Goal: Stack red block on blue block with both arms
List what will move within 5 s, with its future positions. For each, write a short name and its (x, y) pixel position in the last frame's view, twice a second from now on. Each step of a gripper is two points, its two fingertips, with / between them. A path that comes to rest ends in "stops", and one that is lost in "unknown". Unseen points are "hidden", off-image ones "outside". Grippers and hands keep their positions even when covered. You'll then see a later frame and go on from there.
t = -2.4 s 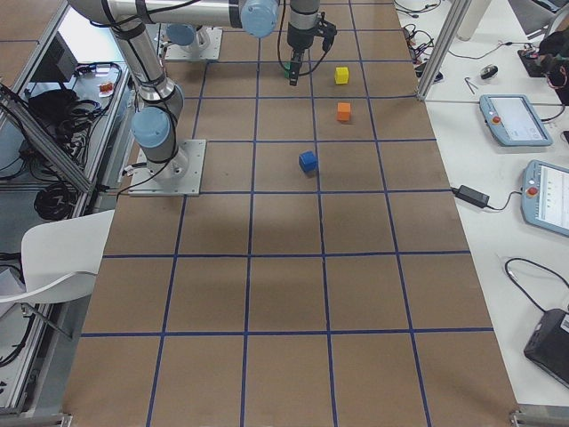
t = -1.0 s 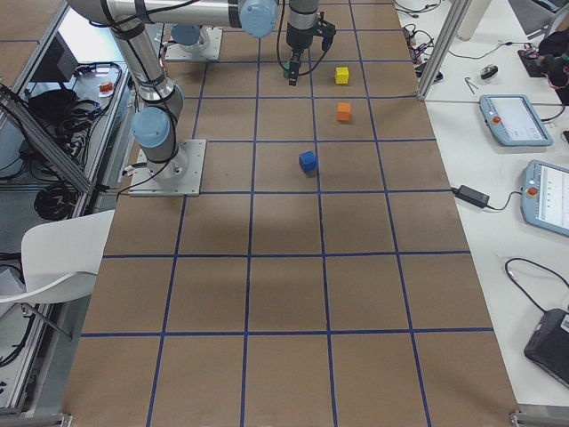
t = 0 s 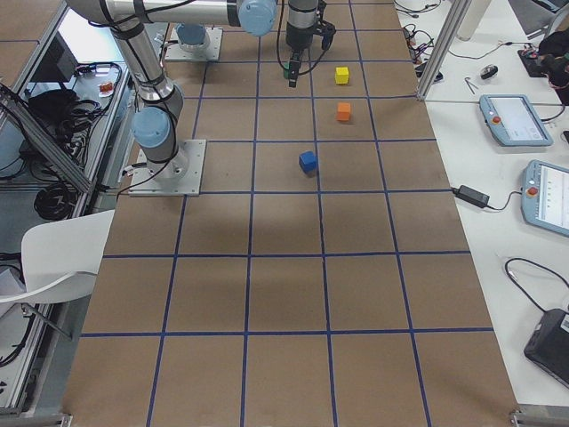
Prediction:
red block: hidden hidden hidden hidden hidden (310, 77) (312, 84) (314, 90) stops
robot's left gripper: (302, 30)/(294, 38) (299, 35)/(292, 43) (301, 39)/(297, 44) (311, 33)/(307, 38) (317, 47)/(317, 54) (309, 73)/(309, 80) (309, 84)/(310, 91) (312, 84)/(312, 93) (319, 57)/(320, 67) (313, 0)/(311, 11) outside
robot's right gripper: (296, 69)/(292, 86) (297, 66)/(293, 84) (296, 67)/(292, 85) (296, 68)/(292, 85) (296, 68)/(293, 85) (296, 68)/(293, 85) (296, 68)/(293, 85) (296, 68)/(292, 85) (297, 67)/(293, 85) (305, 71)/(303, 88) (318, 68)/(317, 85)

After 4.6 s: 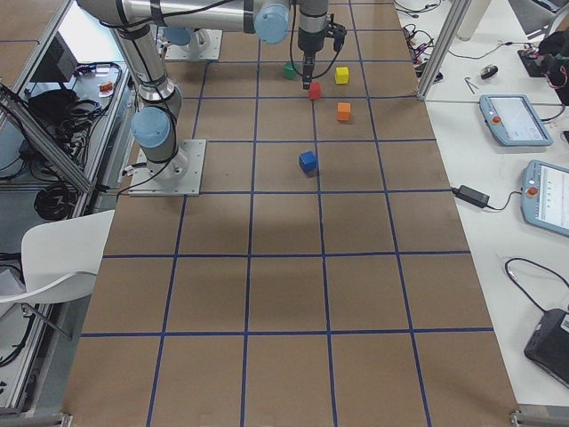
red block: (314, 91) (314, 91) (314, 91) (314, 91) (314, 91) (314, 91) (315, 89) (316, 87) (316, 93) (316, 101) (316, 110)
robot's left gripper: outside/(308, 1) outside stops
robot's right gripper: (309, 71)/(307, 89) (319, 67)/(318, 83) (318, 68)/(319, 83) (316, 74)/(317, 88) (314, 78)/(316, 91) (312, 79)/(313, 93) (311, 82)/(312, 95) (313, 83)/(314, 91) (320, 74)/(320, 83) (319, 82)/(320, 92) (313, 102)/(315, 112)

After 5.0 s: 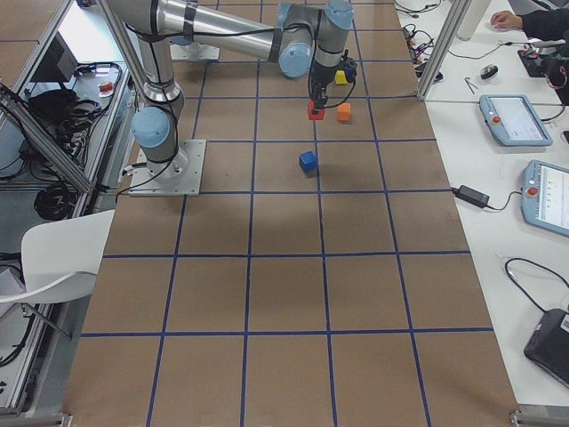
red block: (316, 110) (313, 126) (309, 141) (310, 148) (311, 150) stops
robot's right gripper: (313, 103)/(315, 114) (311, 128)/(314, 139) (306, 139)/(310, 150) (305, 140)/(309, 151) (307, 142)/(311, 153) (309, 146)/(314, 157) (309, 146)/(313, 157) (305, 147)/(309, 158) (304, 146)/(309, 160) (306, 137)/(313, 156) (303, 110)/(306, 130)

